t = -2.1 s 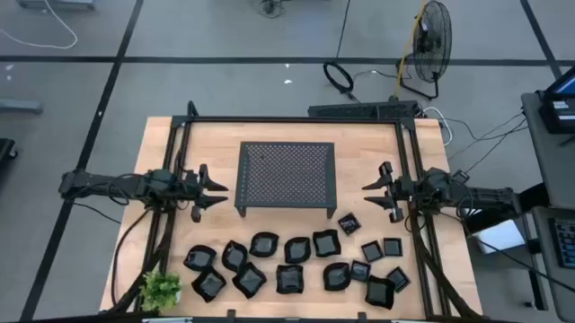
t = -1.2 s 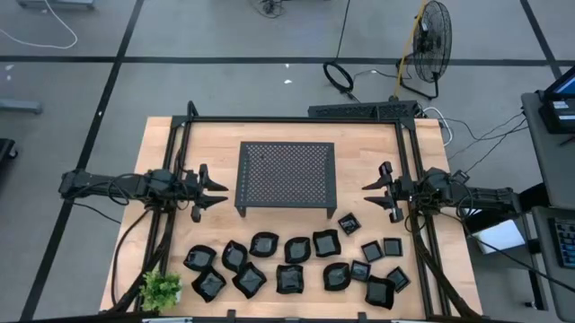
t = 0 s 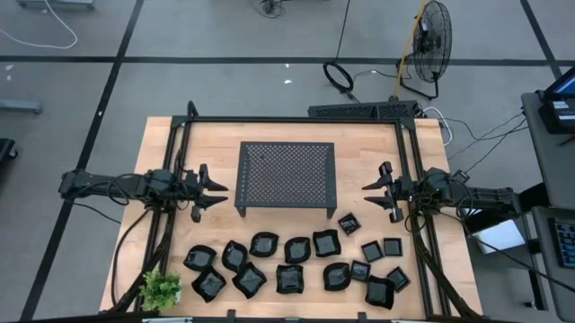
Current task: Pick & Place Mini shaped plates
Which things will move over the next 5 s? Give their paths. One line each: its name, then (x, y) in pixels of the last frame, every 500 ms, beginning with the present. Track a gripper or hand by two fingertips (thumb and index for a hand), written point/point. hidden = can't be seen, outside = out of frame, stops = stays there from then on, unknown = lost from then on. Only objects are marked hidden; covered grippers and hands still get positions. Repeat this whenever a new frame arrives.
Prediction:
hand on the right: outside outside outside outside outside outside (246, 32)/(250, 39) (183, 77)/(192, 83) (42, 236)/(70, 239) outside outside
robot's right gripper: (362, 200)/(360, 192) (362, 200)/(360, 192) (362, 200)/(360, 192) (362, 200)/(360, 192) (362, 199)/(360, 193) (369, 196)/(364, 186) (365, 220)/(366, 206) (396, 247)/(405, 237) (393, 237)/(401, 228) (390, 234)/(395, 227) (386, 232)/(388, 229)

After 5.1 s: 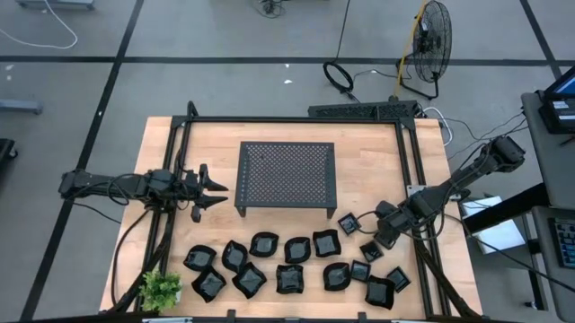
small black square plate: (384, 240) (372, 235) (362, 228) (349, 224) (336, 195) (322, 165) (318, 156) stops
robot's right gripper: (385, 231)/(387, 229) (377, 227)/(377, 226) (370, 221)/(370, 221) (350, 218)/(350, 218) (335, 183)/(335, 183) (328, 143)/(328, 143) (324, 152)/(324, 152) (325, 153)/(328, 151) (336, 192)/(336, 183) (375, 250)/(376, 240) (396, 264)/(401, 255)

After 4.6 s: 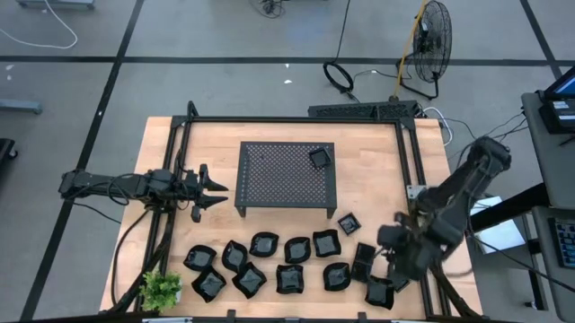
small black square plate: (398, 279) hidden hidden hidden hidden hidden (395, 263) (366, 248) (338, 224) (325, 182) (316, 150)
robot's right gripper: (383, 253)/(385, 243) (397, 265)/(402, 255) (398, 272)/(403, 263) (399, 271)/(403, 262) (400, 272)/(401, 268) (403, 267)/(403, 266) (402, 255)/(402, 255) (373, 234)/(373, 234) (335, 204)/(335, 204) (321, 149)/(321, 149) (321, 143)/(321, 143)

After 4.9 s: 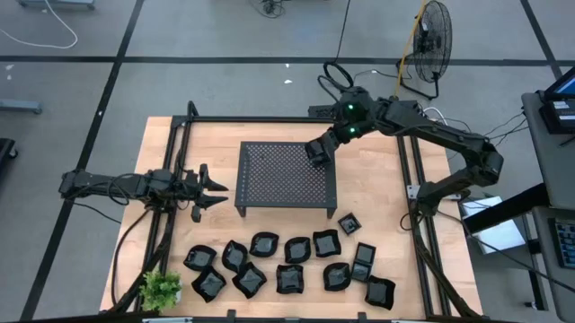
small black square plate: (315, 149) (318, 152) (320, 155) (321, 155) (322, 153) (321, 155) (320, 156) (320, 157) (320, 159) (320, 162) (321, 165)
robot's right gripper: (320, 141)/(320, 141) (322, 144)/(322, 144) (324, 142)/(324, 142) (324, 145)/(324, 145) (325, 144)/(327, 142) (324, 155)/(326, 151) (320, 135)/(323, 130) (318, 140)/(320, 135) (322, 148)/(324, 143) (320, 149)/(322, 144) (328, 170)/(329, 160)

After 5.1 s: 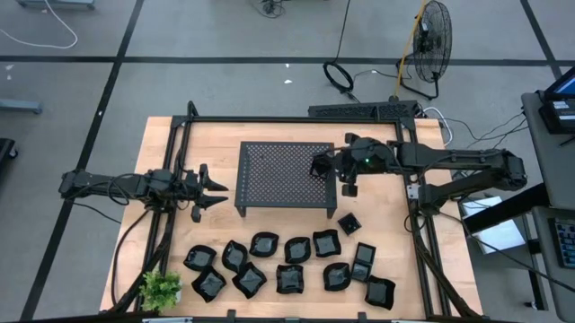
robot's right gripper: (328, 170)/(329, 160) (327, 171)/(328, 162) (326, 166)/(326, 161) (323, 151)/(324, 147) (322, 153)/(324, 148) (321, 165)/(322, 162) (322, 172)/(322, 169) (320, 177)/(321, 174) (345, 199)/(346, 190) (368, 239)/(370, 231) (364, 247)/(366, 240)

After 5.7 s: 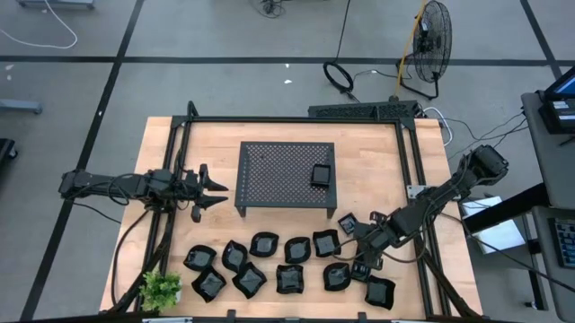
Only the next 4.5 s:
small black square plate: (365, 254) (365, 254) (365, 254) (366, 257) (367, 256) (351, 243) (337, 213) (323, 184) (321, 179) (319, 179)
robot's right gripper: (365, 250)/(366, 242) (365, 248)/(366, 243) (365, 246)/(366, 241) (369, 250)/(370, 246) (372, 249)/(372, 249) (352, 236)/(352, 236) (332, 178)/(332, 178) stops

